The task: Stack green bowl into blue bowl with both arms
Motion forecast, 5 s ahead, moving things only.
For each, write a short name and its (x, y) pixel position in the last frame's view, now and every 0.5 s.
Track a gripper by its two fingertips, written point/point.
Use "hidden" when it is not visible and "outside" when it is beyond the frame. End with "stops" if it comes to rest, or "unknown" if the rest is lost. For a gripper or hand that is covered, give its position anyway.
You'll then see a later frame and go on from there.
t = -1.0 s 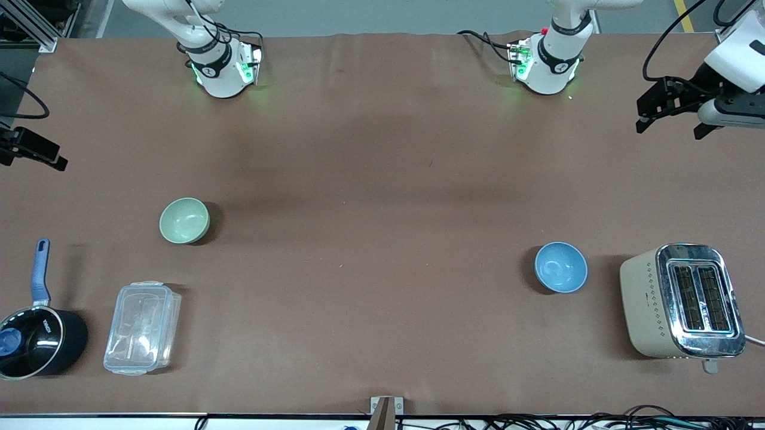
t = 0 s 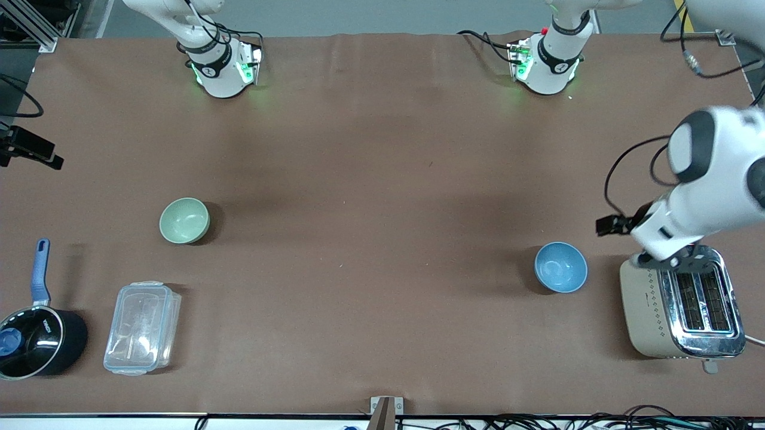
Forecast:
green bowl: (184, 221) (184, 221) (184, 221) (185, 220) (190, 215) (195, 209) (253, 206) (321, 200) (356, 197) (360, 198) (362, 199)
blue bowl: (561, 268) (561, 268) (548, 265) (523, 258) (450, 231) (377, 204) (362, 202) stops
robot's left gripper: (601, 232)/(642, 235) (574, 263)/(606, 264) (576, 264)/(584, 264) (543, 258)/(545, 258) (427, 208)/(429, 207) (376, 186)/(377, 186) (379, 209)/(391, 206) (453, 229)/(493, 217) (577, 176)/(632, 174) (623, 145)/(678, 146) (635, 134)/(690, 136)
robot's right gripper: (11, 162)/(60, 165) (72, 203)/(111, 205) (137, 218)/(170, 218) (156, 220)/(185, 221) (170, 220)/(178, 220) (164, 210)/(166, 210) (230, 203)/(231, 203) (301, 196)/(303, 197) (333, 194)/(334, 194) stops

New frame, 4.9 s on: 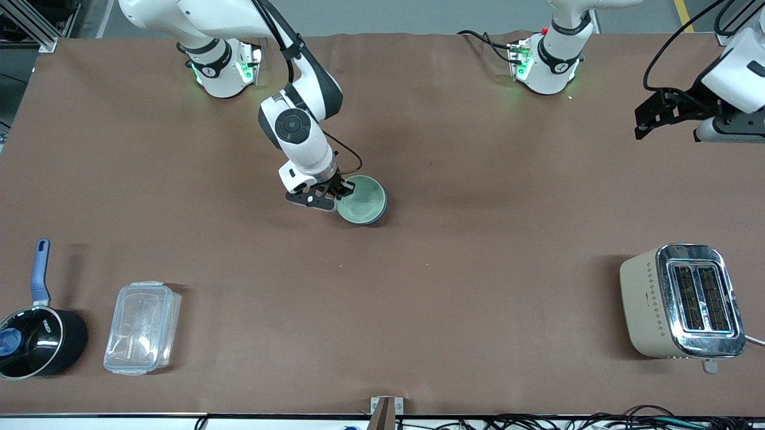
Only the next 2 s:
robot's right gripper: (338, 196)/(340, 197) (337, 192)/(347, 194) (260, 188)/(294, 197) (127, 154)/(167, 162) outside/(47, 136)

